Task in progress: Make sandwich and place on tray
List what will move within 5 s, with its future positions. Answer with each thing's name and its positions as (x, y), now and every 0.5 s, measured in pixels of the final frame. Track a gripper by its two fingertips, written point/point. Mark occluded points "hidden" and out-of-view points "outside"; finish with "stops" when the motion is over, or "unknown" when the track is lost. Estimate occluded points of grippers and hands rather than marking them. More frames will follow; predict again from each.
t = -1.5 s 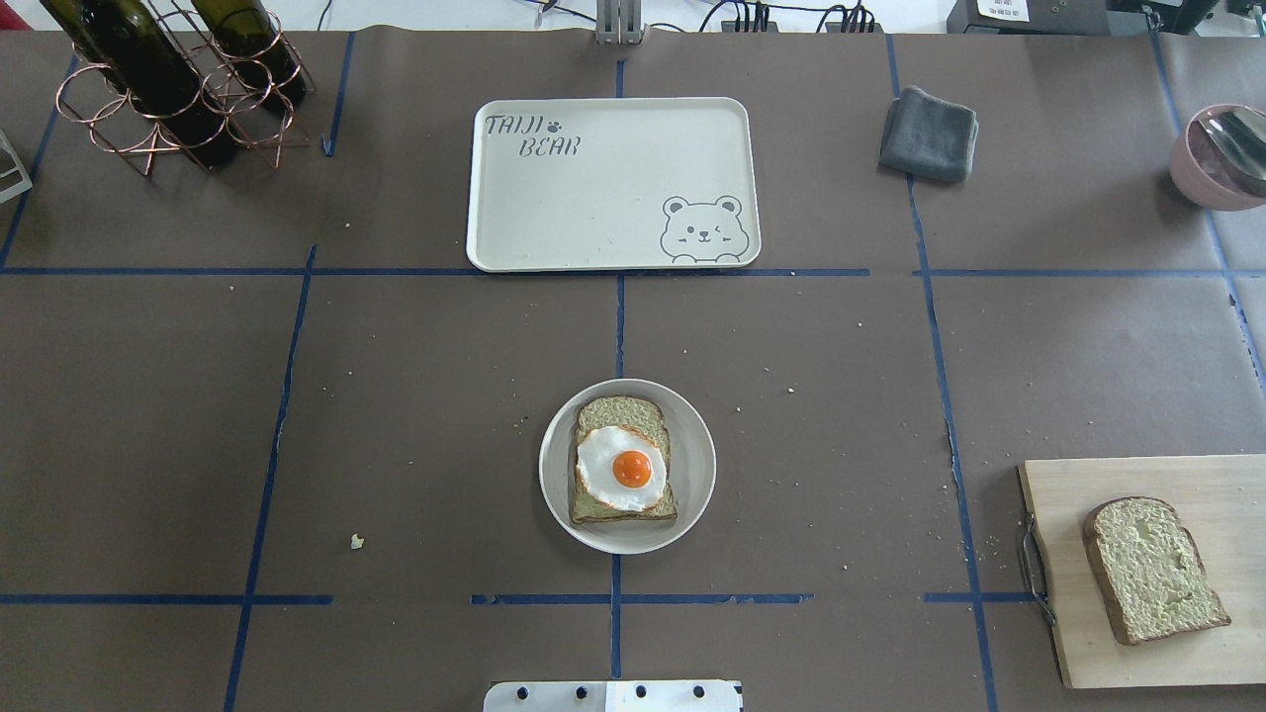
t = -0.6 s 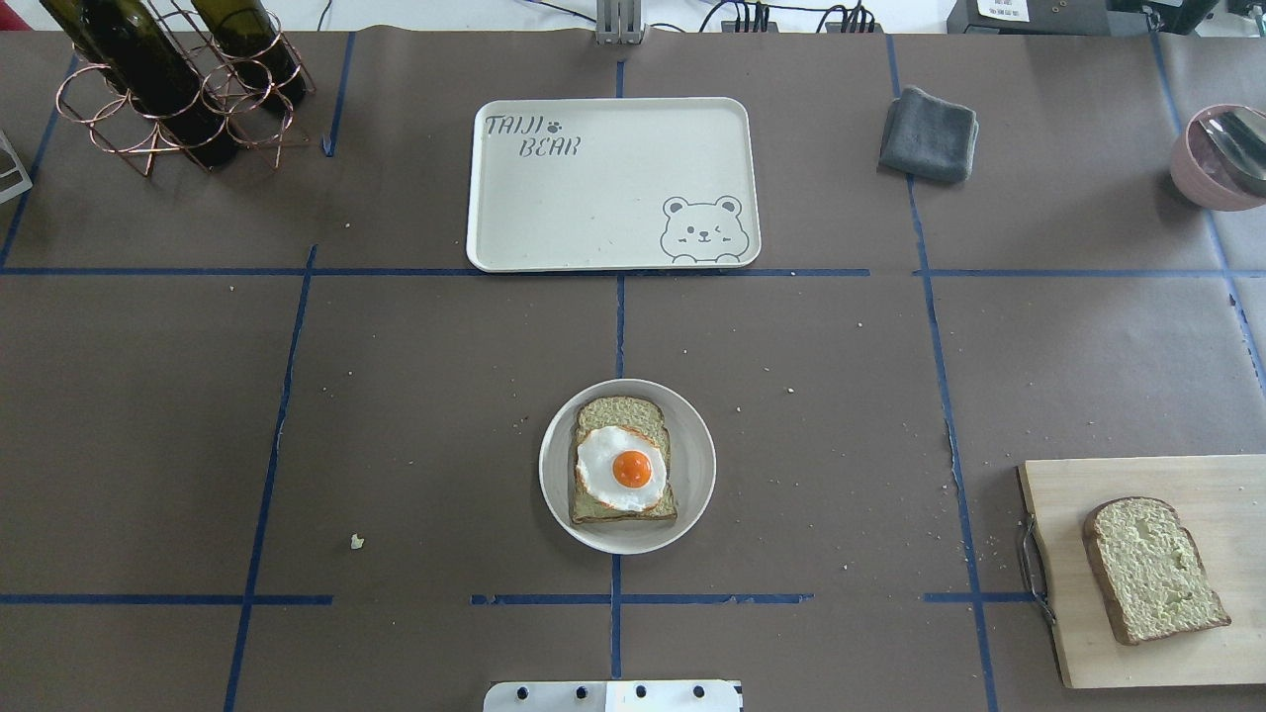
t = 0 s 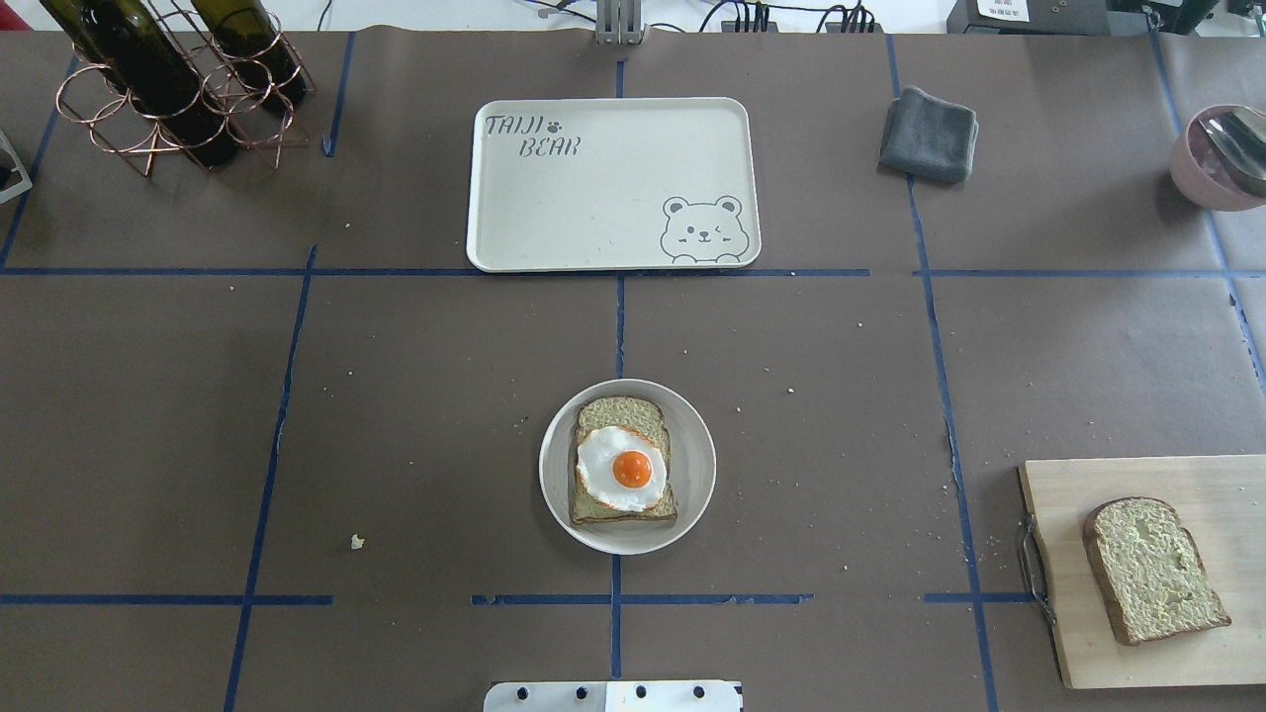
robot's left gripper: outside (120, 177)/(184, 189) (262, 226)/(335, 227) (354, 272)/(428, 261) (374, 288)/(448, 273) stops
robot's right gripper: outside outside outside (1192, 414)/(1260, 420) (1158, 486)/(1226, 490) (1188, 545)/(1256, 546) (1178, 567)/(1240, 565) (1175, 572)/(1223, 569) (1174, 574)/(1218, 571) (1183, 573)/(1196, 572) (1169, 566)/(1178, 565)

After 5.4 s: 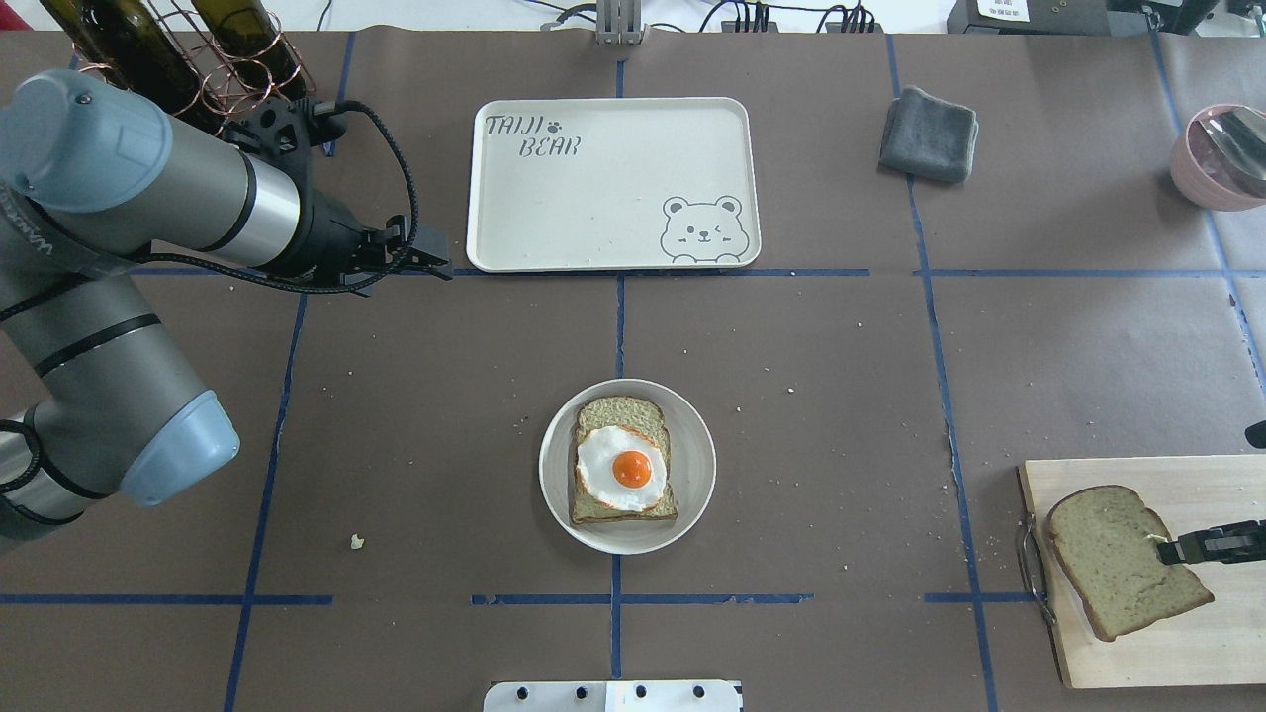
plain bread slice: (1126, 562) (1027, 485) (928, 407) (757, 378) (645, 420) (627, 443) stops
robot's left gripper: (371, 287)/(445, 272) (371, 287)/(445, 272) (372, 287)/(445, 272) (374, 285)/(448, 271) (374, 286)/(447, 271) (374, 286)/(447, 272) (374, 286)/(447, 272) (382, 289)/(454, 274) (431, 348)/(498, 336) (481, 415)/(531, 408) (506, 442)/(545, 437)
robot's right gripper: (1162, 552)/(1169, 552) (1132, 507)/(1136, 507) (991, 414)/(995, 414) (800, 377)/(805, 378) (672, 425)/(678, 426) (664, 446)/(669, 447) (650, 455)/(677, 461) (651, 412)/(726, 433) (756, 349)/(841, 357) (827, 305)/(914, 306) (835, 293)/(922, 295)

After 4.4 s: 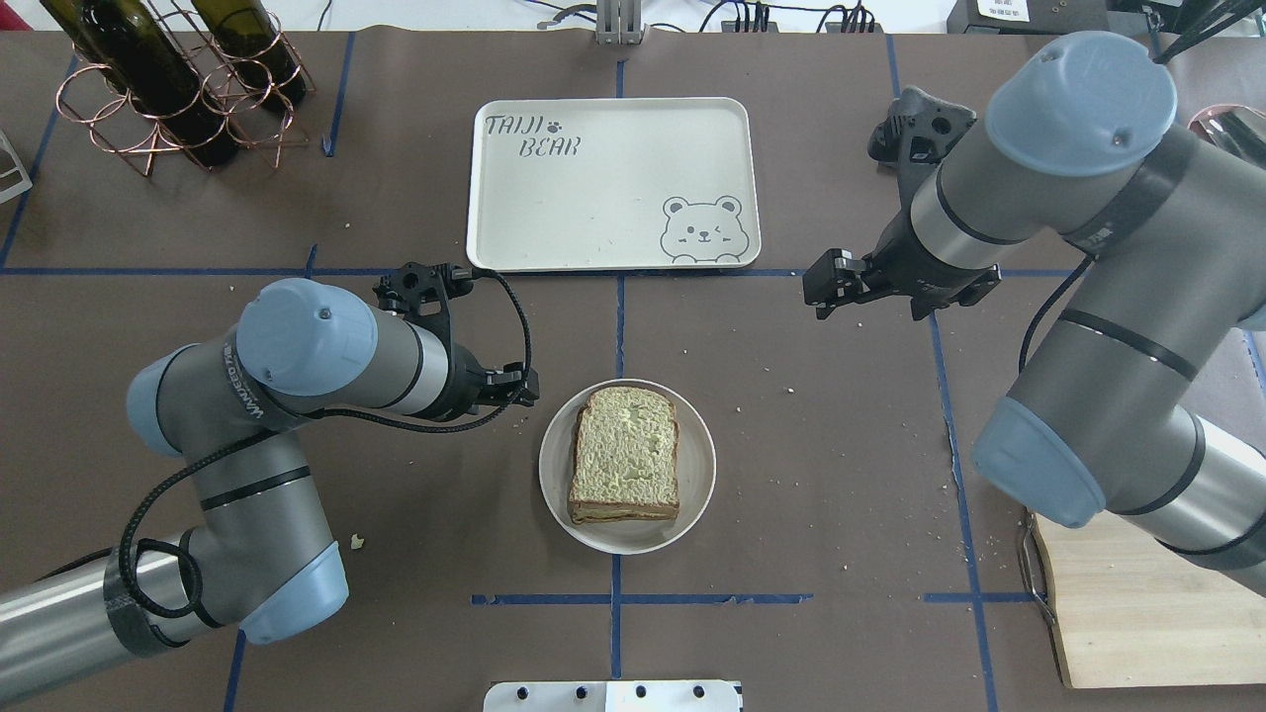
plain bread slice: (625, 451) (625, 451) (625, 451) (625, 451) (625, 451) (630, 450) (650, 432) (632, 354) (618, 264) (619, 169) (616, 130)
round white plate: (627, 467) (627, 467) (627, 467) (627, 467) (627, 467) (632, 466) (650, 450) (635, 374) (624, 286) (627, 190) (624, 147)
bread slice with egg topping: (623, 461) (623, 461) (623, 461) (623, 461) (623, 461) (628, 460) (648, 446) (632, 371) (620, 284) (623, 190) (620, 150)
fried egg: hidden hidden hidden hidden hidden hidden hidden hidden (620, 287) (623, 190) (620, 148)
robot's left gripper: (474, 406)/(527, 398) (502, 439)/(542, 434) (522, 453)/(556, 449) (529, 459)/(558, 455) (536, 462)/(557, 459) (546, 467)/(560, 465) (564, 454)/(567, 454) (563, 414)/(566, 413) (535, 306)/(538, 304) (552, 225)/(554, 224) (564, 194)/(566, 191)
robot's right gripper: (821, 311)/(908, 312) (835, 294)/(922, 296) (834, 291)/(922, 293) (834, 289)/(921, 292) (835, 288)/(922, 291) (835, 288)/(922, 290) (836, 286)/(924, 289) (844, 280)/(932, 284) (878, 270)/(966, 271) (994, 247)/(1079, 241) (1024, 237)/(1109, 229)

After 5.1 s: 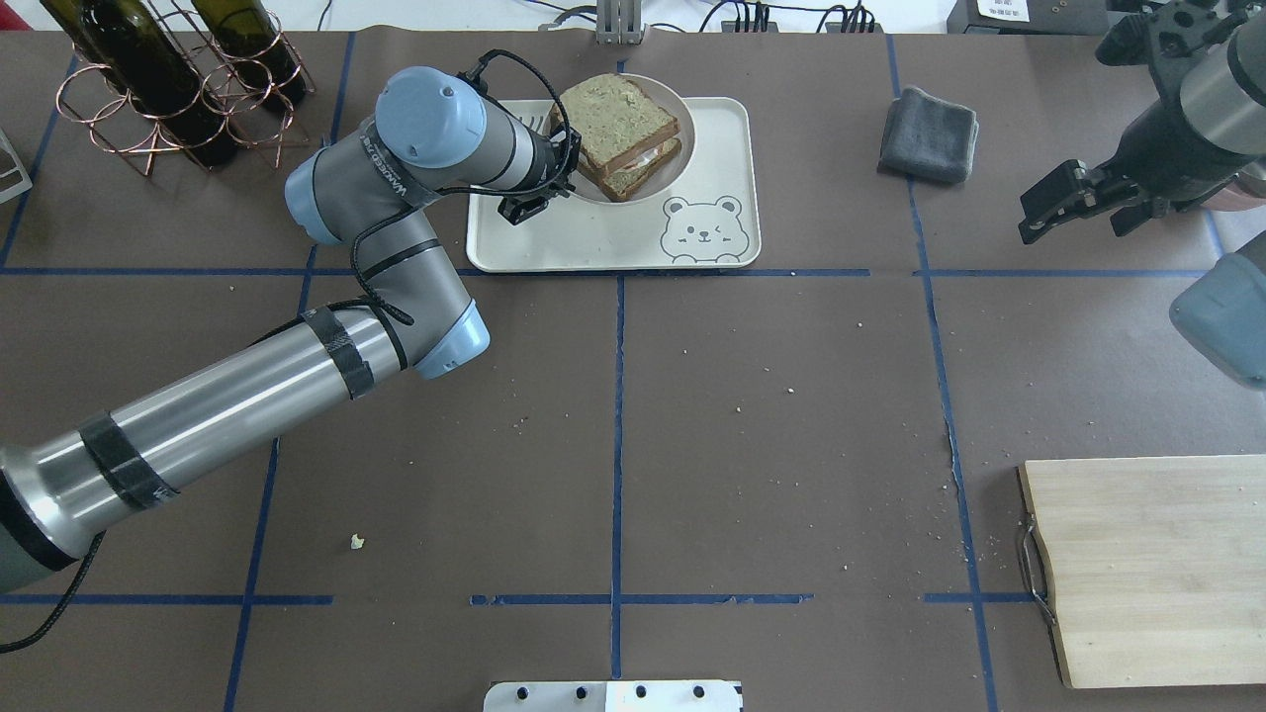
plain bread slice: (615, 123) (616, 132) (617, 141) stops
round white plate: (623, 138) (622, 148) (620, 159) stops
bread slice with egg topping: (619, 142) (618, 152) (618, 161) stops
robot's left gripper: (561, 193)/(563, 190) (560, 204)/(562, 201) (548, 224)/(572, 196) (498, 226)/(549, 182) (378, 193)/(448, 167) (199, 116)/(287, 124) (20, 62)/(113, 93) outside/(45, 80) outside outside outside
robot's right gripper: (1024, 237)/(1109, 229) (1023, 235)/(1108, 227) (1021, 233)/(1106, 225) (1033, 225)/(1119, 218) (1067, 225)/(1154, 217) (1170, 202)/(1255, 184) (1264, 193)/outside outside outside outside outside

